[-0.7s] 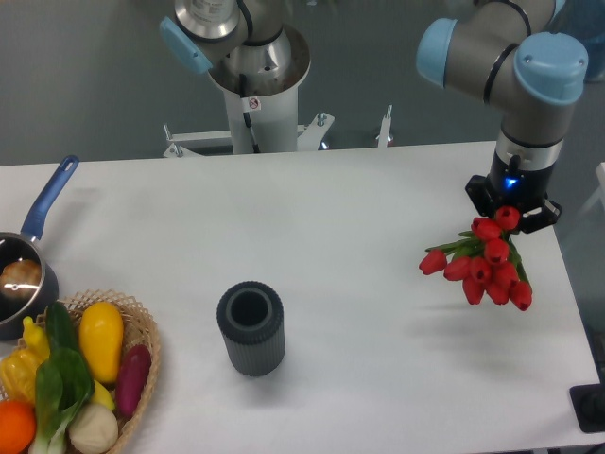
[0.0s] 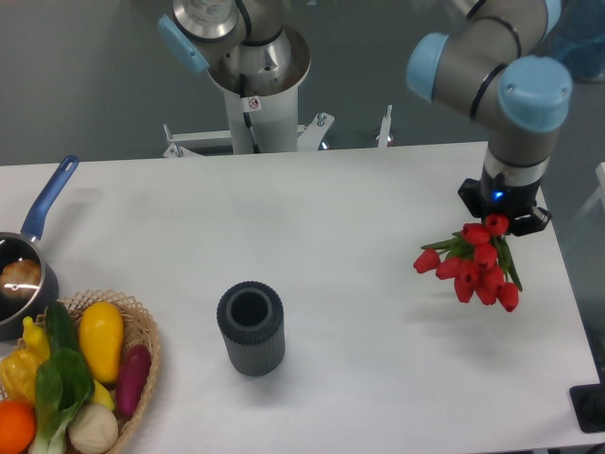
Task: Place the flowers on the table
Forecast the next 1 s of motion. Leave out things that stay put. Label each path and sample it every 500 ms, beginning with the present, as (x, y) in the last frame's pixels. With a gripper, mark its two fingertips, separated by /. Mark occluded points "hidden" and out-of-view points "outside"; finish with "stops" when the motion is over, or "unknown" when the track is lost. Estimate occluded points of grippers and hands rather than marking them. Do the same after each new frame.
red tulip bouquet: (475, 260) (445, 281) (415, 302)
black robot gripper: (493, 231)/(505, 236) (465, 245)/(478, 251) (436, 259)/(451, 266)

